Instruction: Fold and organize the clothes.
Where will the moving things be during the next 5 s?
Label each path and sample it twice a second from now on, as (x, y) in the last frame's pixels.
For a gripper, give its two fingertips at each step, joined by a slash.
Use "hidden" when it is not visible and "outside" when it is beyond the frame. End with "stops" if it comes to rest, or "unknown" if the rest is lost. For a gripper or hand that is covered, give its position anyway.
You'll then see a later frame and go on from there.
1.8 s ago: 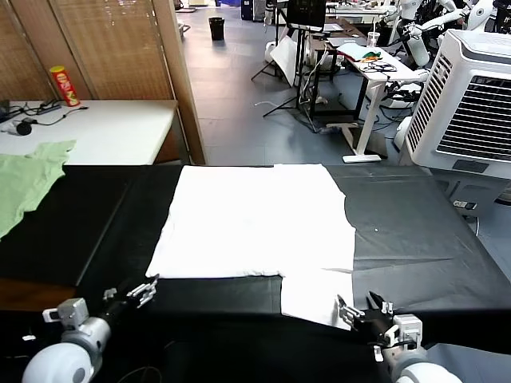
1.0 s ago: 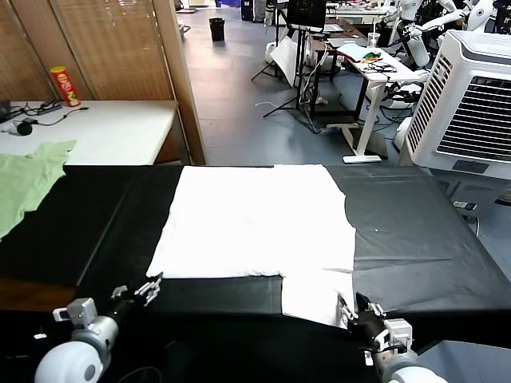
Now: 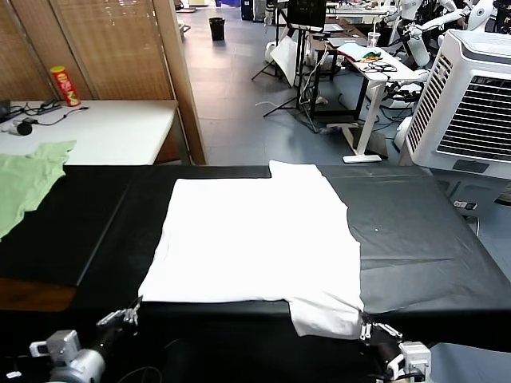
white T-shirt: (259, 245) (256, 232) (255, 221) (256, 218) (256, 218) (256, 218) (256, 223) (254, 239) (253, 251) stops
robot's left gripper: (144, 297)/(146, 297) (148, 267)/(150, 266) (147, 243)/(150, 242) (149, 234)/(154, 233) (133, 245)/(161, 241) (142, 260)/(163, 256) (150, 263)/(153, 262) (139, 280)/(141, 280) (126, 306)/(142, 306) (119, 269)/(153, 268) (140, 211)/(167, 208)
robot's right gripper: (362, 309)/(359, 309) (356, 262)/(354, 262) (339, 228)/(337, 228) (335, 218)/(325, 219) (356, 241)/(328, 246) (349, 254)/(333, 256) (351, 261)/(349, 261) (360, 289)/(357, 289) (369, 299)/(349, 301) (376, 240)/(343, 243) (343, 182)/(317, 184)

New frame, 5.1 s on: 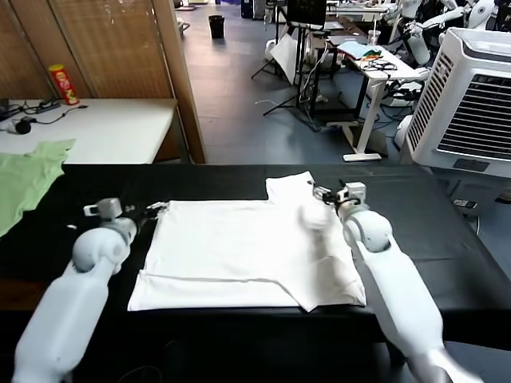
white T-shirt: (253, 251) (253, 251) (253, 251) (251, 251) (249, 255) (246, 264) (245, 272) stops
robot's left gripper: (145, 206)/(171, 203) (152, 205)/(176, 202) (160, 205)/(178, 203) (170, 202)/(172, 202) (159, 206)/(161, 206) (146, 232)/(148, 232) (140, 263)/(143, 263) (135, 277)/(144, 279) (130, 247)/(160, 248) (138, 248)/(165, 245) (154, 247)/(156, 247)
robot's right gripper: (338, 180)/(313, 182) (330, 189)/(307, 189) (324, 194)/(309, 194) (318, 189)/(316, 189) (327, 190)/(325, 191) (336, 224)/(333, 224) (335, 259)/(333, 260) (343, 259)/(330, 263) (359, 227)/(330, 229) (349, 233)/(324, 233) (339, 235)/(336, 235)

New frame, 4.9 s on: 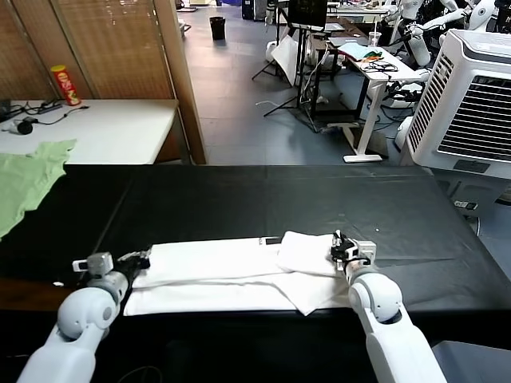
white T-shirt: (244, 274) (242, 272) (241, 271) (242, 271) (239, 271) (234, 271) (202, 269) (192, 269) (214, 270) (224, 270) (224, 270)
robot's left gripper: (151, 250)/(155, 250) (151, 236)/(154, 237) (136, 228)/(159, 226) (132, 247)/(160, 244) (135, 268)/(163, 263) (148, 268)/(151, 268) (106, 255)/(110, 255) (101, 251)/(105, 252) (203, 251)/(206, 251) (253, 249)/(255, 249) (257, 250)/(260, 250)
robot's right gripper: (338, 234)/(332, 234) (341, 238)/(339, 238) (359, 236)/(332, 235) (366, 236)/(336, 235) (364, 235)/(334, 234) (364, 234)/(334, 234) (369, 234)/(338, 233) (368, 238)/(337, 237) (381, 244)/(349, 243) stops

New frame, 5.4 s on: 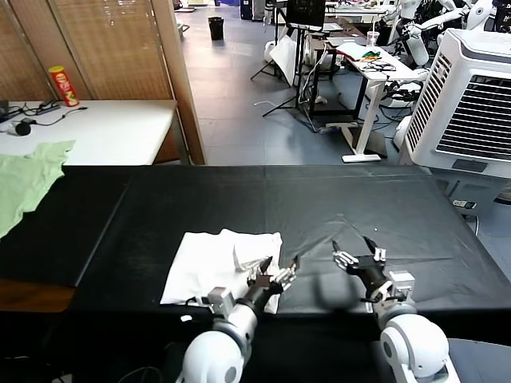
white T-shirt: (224, 270) (224, 270) (224, 270) (225, 270) (227, 270) (228, 271) (228, 271) (220, 269) (190, 261) (142, 237) (154, 237)
robot's left gripper: (272, 258)/(287, 258) (227, 231)/(260, 237) (186, 233)/(220, 237) (183, 238)/(217, 242) (181, 239)/(215, 242) (178, 244)/(205, 243) (178, 258)/(199, 250) (186, 261)/(194, 257) (165, 251)/(167, 251) (108, 222)/(111, 222) (150, 219)/(153, 219)
robot's right gripper: (368, 239)/(337, 240) (306, 230)/(279, 245) (248, 249)/(228, 275) (247, 256)/(244, 259) (297, 230)/(285, 235) (316, 231)/(287, 240) (316, 236)/(287, 245) (316, 239)/(286, 248) (321, 243)/(291, 251) (320, 241)/(290, 250) (319, 249)/(289, 258)

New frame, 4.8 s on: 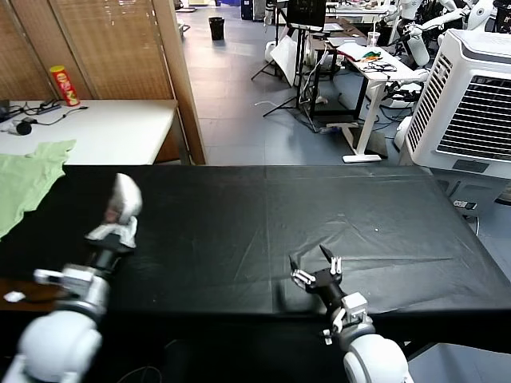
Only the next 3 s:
white T-shirt: (119, 214) (176, 251) (184, 256) (196, 251) (224, 239) (230, 237) (230, 237)
robot's left gripper: (100, 203)/(104, 203) (219, 232)/(231, 236) (208, 219)/(241, 230) (180, 229)/(214, 237) (169, 239)/(204, 245) (154, 246)/(189, 250) (135, 272)/(171, 272)
robot's right gripper: (320, 244)/(290, 253) (308, 263)/(279, 272) (279, 255)/(252, 260) (245, 240)/(225, 242) (256, 223)/(254, 223) (293, 205)/(279, 213) (343, 255)/(310, 261)

